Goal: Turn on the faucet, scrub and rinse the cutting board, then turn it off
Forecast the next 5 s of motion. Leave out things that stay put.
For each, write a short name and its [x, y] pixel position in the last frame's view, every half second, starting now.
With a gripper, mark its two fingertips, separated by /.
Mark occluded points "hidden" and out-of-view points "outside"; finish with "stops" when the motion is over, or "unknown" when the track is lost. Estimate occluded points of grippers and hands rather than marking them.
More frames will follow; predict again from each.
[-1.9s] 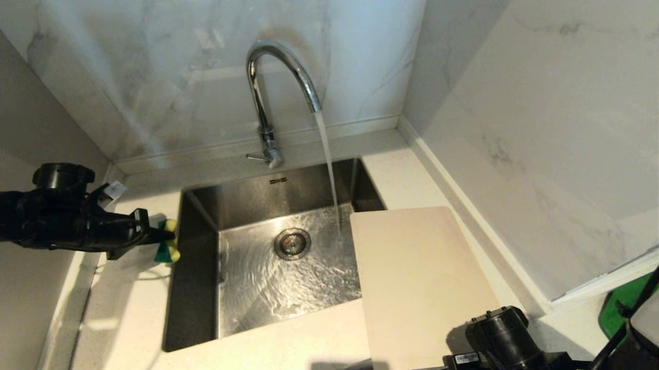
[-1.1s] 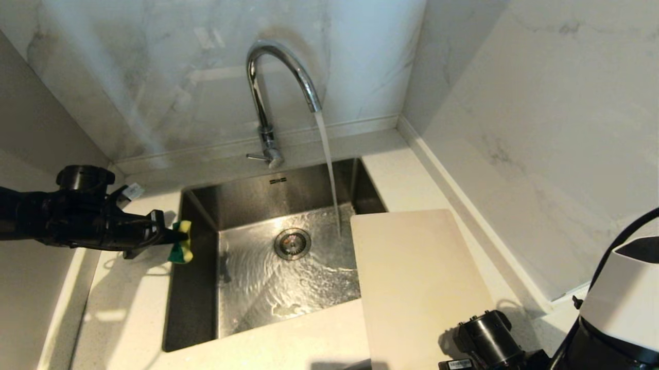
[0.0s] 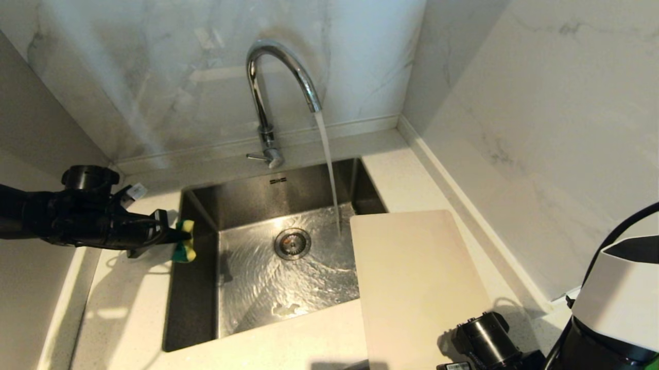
green and yellow sponge: [184, 242] [182, 239] [178, 232] [173, 226] [173, 224] [168, 221] [168, 220] [170, 220] [173, 223] [177, 225] [184, 228]
robot's left gripper: [185, 239]/[185, 239] [183, 236]/[184, 236] [179, 229]/[179, 229] [174, 224]/[174, 223] [173, 222]/[174, 221] [170, 219]/[170, 218] [168, 219]/[168, 219] [171, 218]/[172, 218] [174, 221]/[175, 221] [177, 224]/[178, 224] [184, 224]/[185, 224]
robot's right gripper: outside outside outside outside/[432, 353] [428, 368]/[425, 299] [401, 257]/[428, 194] [417, 175]/[449, 148] [525, 130]/[526, 130] [590, 147]/[592, 146] [655, 223]/[656, 223] outside

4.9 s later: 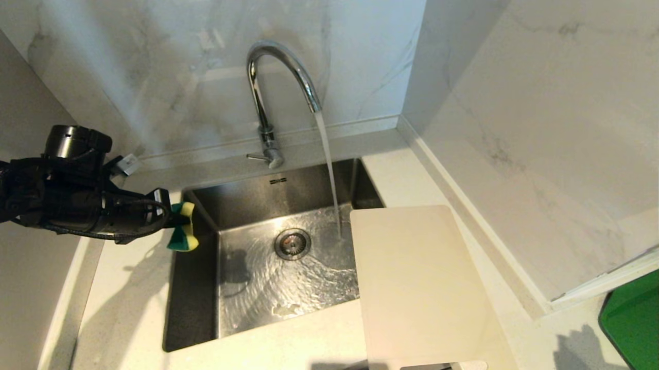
green and yellow sponge: [183, 227] [186, 230] [187, 230] [189, 229] [189, 228] [189, 223] [182, 218] [152, 229] [112, 253] [120, 269] [127, 284]
robot's left gripper: [183, 224]/[184, 223] [187, 227]/[187, 226] [192, 226]/[193, 226] [191, 226]/[191, 226] [191, 226]/[191, 226] [191, 224]/[192, 224] [182, 213]/[183, 212] [155, 227]/[156, 227] [119, 251]/[120, 251] [131, 283]/[131, 283] [137, 296]/[138, 296]

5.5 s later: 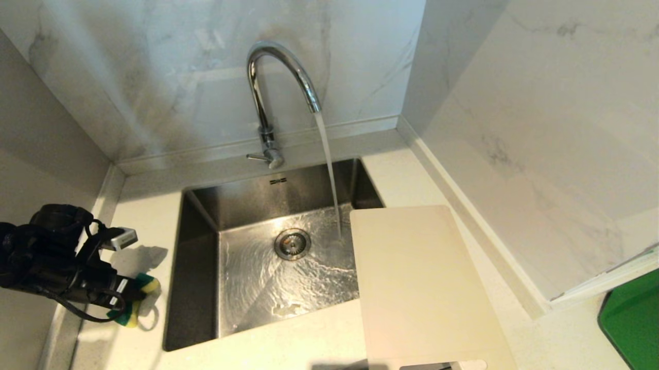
robot's left gripper: [135, 297]/[141, 298] [119, 289]/[145, 294] [120, 255]/[155, 253] [173, 211]/[176, 210] [217, 174]/[218, 173] [247, 161]/[248, 161] [261, 155]/[261, 154] [268, 154]/[269, 153] [270, 153]/[271, 152] [263, 152]/[264, 151] [252, 149]/[252, 149]

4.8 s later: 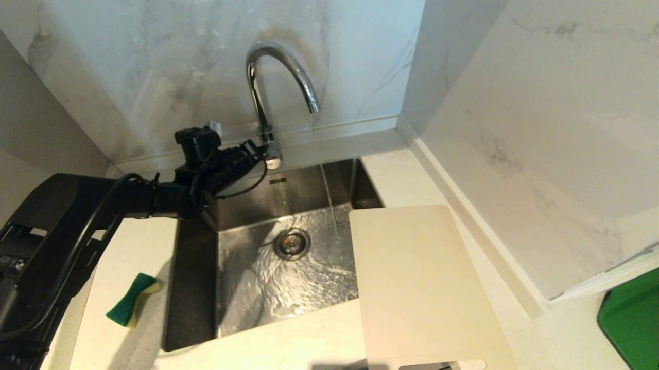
robot's left gripper: [256, 150]/[256, 149] [254, 149]/[255, 149] [260, 131]/[260, 130] [216, 122]/[217, 122] [108, 138]/[109, 138] [55, 202]/[56, 202] [36, 259]/[37, 259] [42, 305]/[43, 305] [52, 347]/[52, 347] outside outside

